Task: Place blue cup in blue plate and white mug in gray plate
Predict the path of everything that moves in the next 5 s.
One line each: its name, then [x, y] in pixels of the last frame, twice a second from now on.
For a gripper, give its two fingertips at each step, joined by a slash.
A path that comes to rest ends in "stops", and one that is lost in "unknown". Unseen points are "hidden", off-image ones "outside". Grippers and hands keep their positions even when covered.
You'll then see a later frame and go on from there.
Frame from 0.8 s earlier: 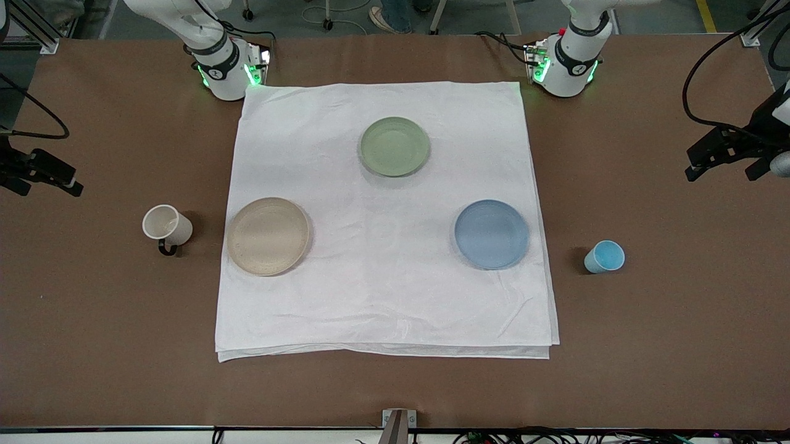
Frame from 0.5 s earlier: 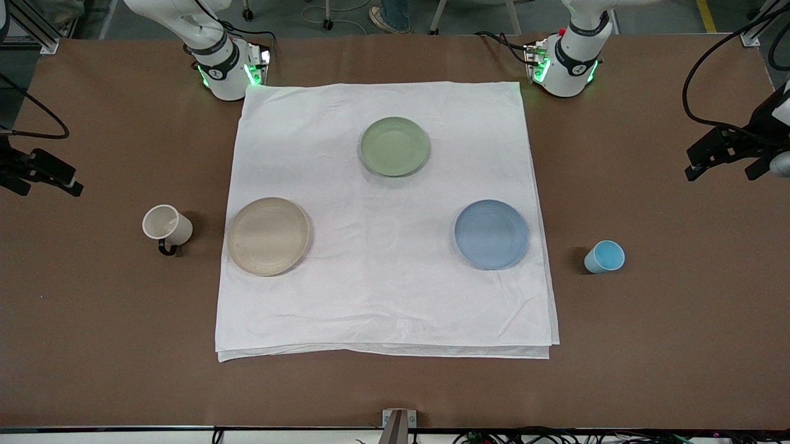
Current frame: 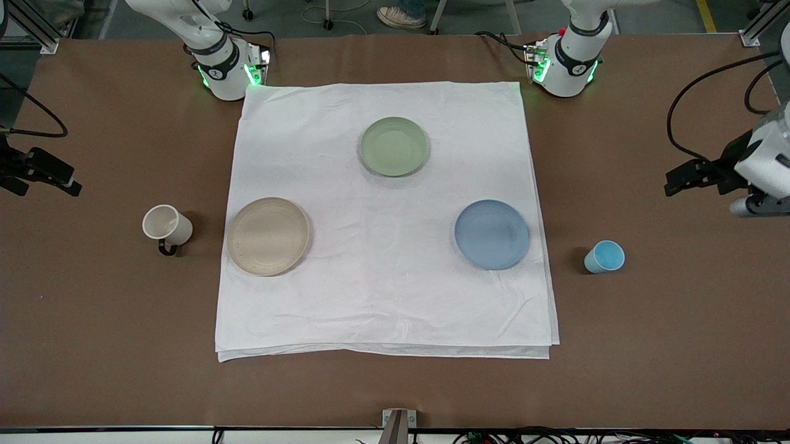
blue cup: [604, 257] [604, 257] [604, 257] [602, 256] [579, 249] [548, 241] [491, 230] stops
white mug with black handle: [167, 227] [167, 227] [167, 227] [167, 227] [167, 227] [167, 227] [167, 227] [167, 227] [160, 223] [220, 220] [249, 221]
robot's left gripper: [667, 193]/[716, 191] [636, 250]/[674, 246] [611, 259]/[645, 255] [613, 256]/[632, 254] [615, 256]/[616, 256] [552, 237]/[553, 237] [499, 228]/[500, 228] [501, 227]/[502, 226] [511, 231]/[534, 225] [603, 210]/[647, 203] [679, 188]/[731, 184]
robot's right gripper: [29, 192]/[78, 192] [41, 199]/[88, 199] [93, 248]/[133, 250] [135, 262]/[169, 265] [146, 258]/[178, 261] [150, 250]/[176, 252] [161, 247]/[168, 248] [162, 249]/[168, 248] [157, 248]/[164, 247] [226, 242]/[234, 241] [255, 249]/[262, 249]

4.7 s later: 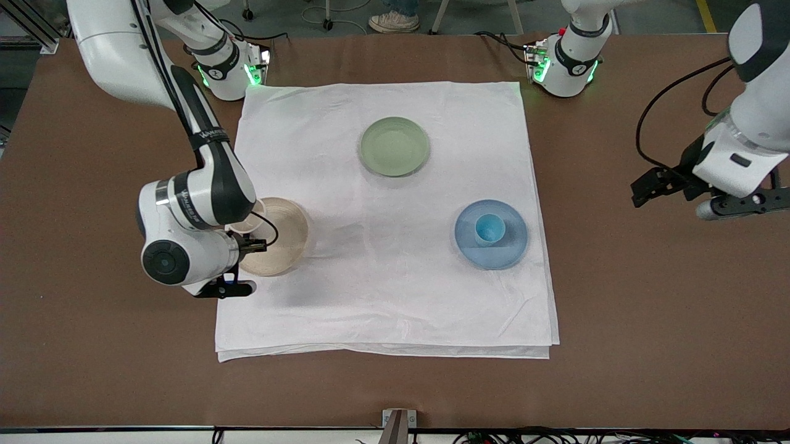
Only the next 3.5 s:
white mug with black handle: [244, 218] [253, 222] [261, 226] stops
robot's left gripper: [635, 203]/[682, 197] [698, 185]/[750, 181] [695, 184]/[748, 181] [698, 184]/[751, 181] [691, 186]/[745, 184] [700, 185]/[755, 182] [697, 183]/[752, 181] [694, 172]/[750, 170]
robot's right gripper: [247, 242]/[254, 242] [257, 250]/[264, 250] [259, 247]/[268, 247] [227, 249]/[263, 254] [138, 250]/[178, 262] [39, 232]/[84, 241] outside/[45, 222] [9, 204]/[61, 207]

